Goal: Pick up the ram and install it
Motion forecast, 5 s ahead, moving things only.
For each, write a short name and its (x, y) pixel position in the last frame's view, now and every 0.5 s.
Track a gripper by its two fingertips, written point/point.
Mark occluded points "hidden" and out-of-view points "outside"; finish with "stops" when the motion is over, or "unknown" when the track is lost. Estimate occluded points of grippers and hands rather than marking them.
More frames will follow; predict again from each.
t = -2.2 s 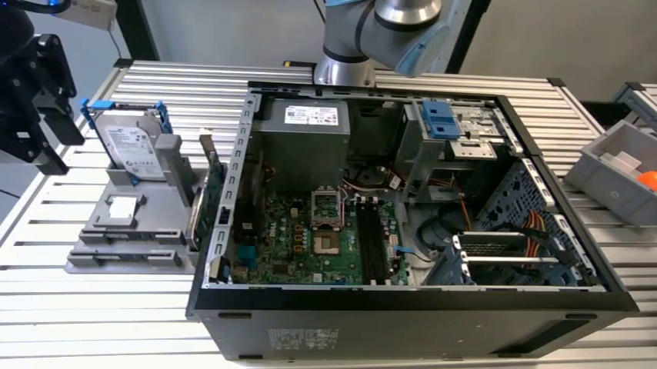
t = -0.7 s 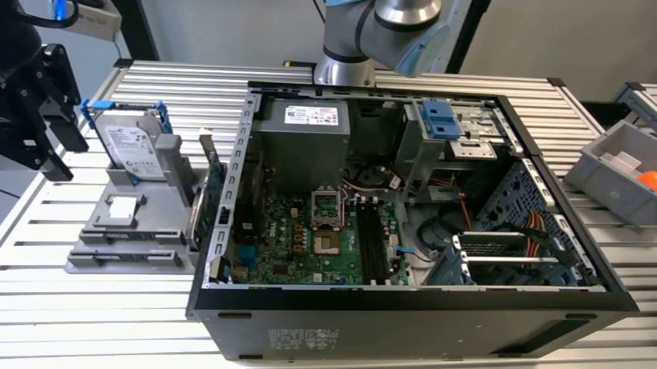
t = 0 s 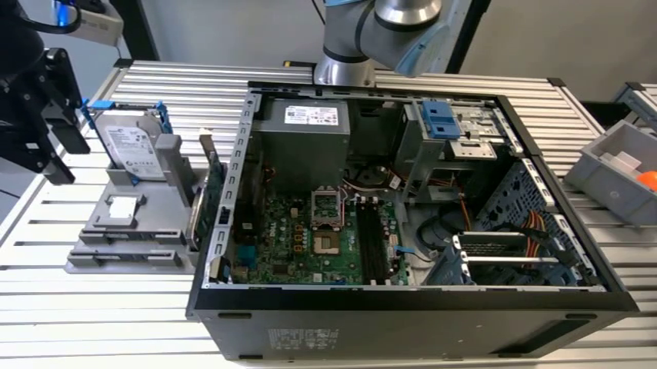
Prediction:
gripper: (84, 133)/(53, 194) (85, 135)/(55, 196) (86, 137)/(56, 198) (85, 138)/(55, 199) (85, 141)/(56, 201) (87, 143)/(58, 204) (89, 146)/(60, 206) (90, 149)/(62, 209) (92, 152)/(65, 211) (93, 154)/(66, 214) (95, 156)/(68, 216)

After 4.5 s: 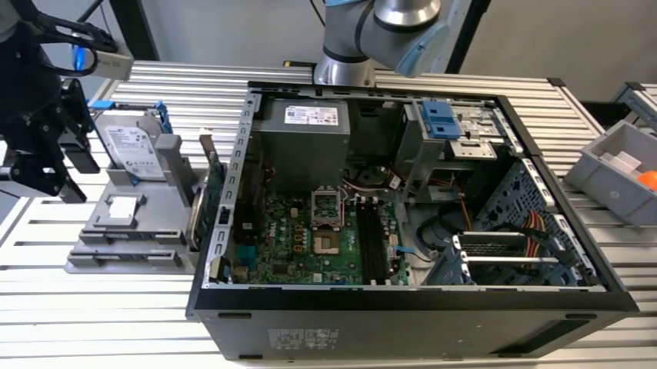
gripper: (93, 154)/(66, 214) (95, 156)/(68, 216) (96, 159)/(70, 218) (98, 161)/(72, 220) (99, 164)/(74, 223) (101, 166)/(76, 225) (102, 168)/(77, 227) (103, 170)/(79, 229) (105, 173)/(81, 231) stops

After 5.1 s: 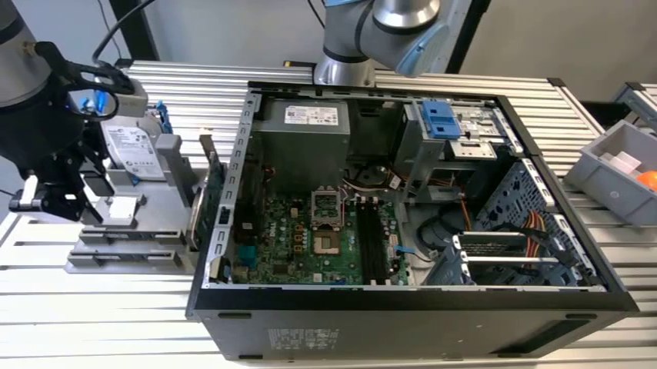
gripper: (107, 178)/(84, 236) (109, 180)/(86, 238) (110, 183)/(88, 241) (112, 186)/(90, 244) (114, 189)/(93, 246) (116, 193)/(95, 250) (118, 196)/(98, 253) (120, 199)/(100, 255) (121, 202)/(102, 259) (122, 208)/(102, 264) (123, 213)/(103, 270)

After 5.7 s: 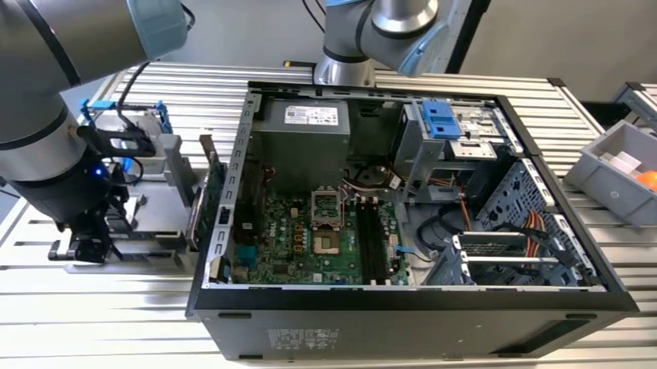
gripper: (126, 217)/(106, 273) (128, 219)/(108, 275) (129, 221)/(110, 277) (131, 223)/(112, 279) (133, 225)/(114, 280) (134, 226)/(115, 281) (134, 228)/(116, 283) (135, 229)/(117, 284) (135, 229)/(117, 284) (133, 243)/(123, 273) (130, 259)/(130, 259)

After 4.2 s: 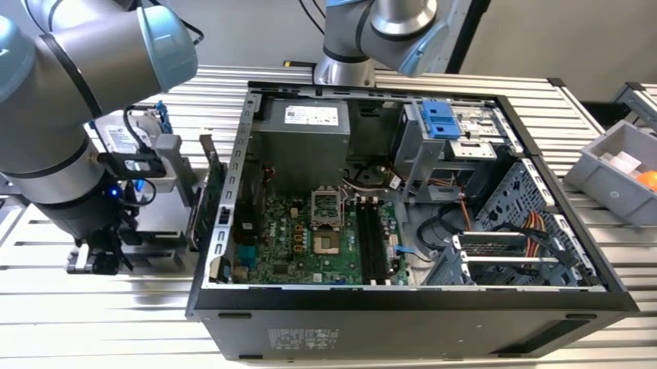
gripper: (135, 229)/(117, 284) (130, 259)/(130, 259) (130, 259)/(130, 259) (130, 260)/(130, 260) (130, 260)/(130, 260) (130, 260)/(130, 260) (130, 260)/(130, 260) (129, 258)/(129, 258) (127, 255)/(127, 255) stops

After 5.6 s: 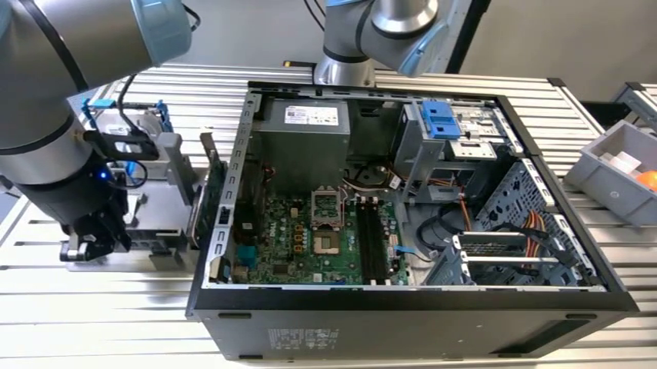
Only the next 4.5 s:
RAM stick: (115, 245) (114, 242) (111, 240) (110, 237) (108, 235) (107, 232) (105, 229) (104, 227) (103, 224) (100, 222)
gripper: (122, 249)/(122, 249) (121, 247)/(121, 247) (119, 244)/(119, 244) (118, 242)/(118, 242) (116, 241)/(116, 241) (113, 236)/(113, 236) (112, 235)/(112, 235) (110, 232)/(110, 232) (108, 229)/(108, 229) (106, 226)/(106, 226)

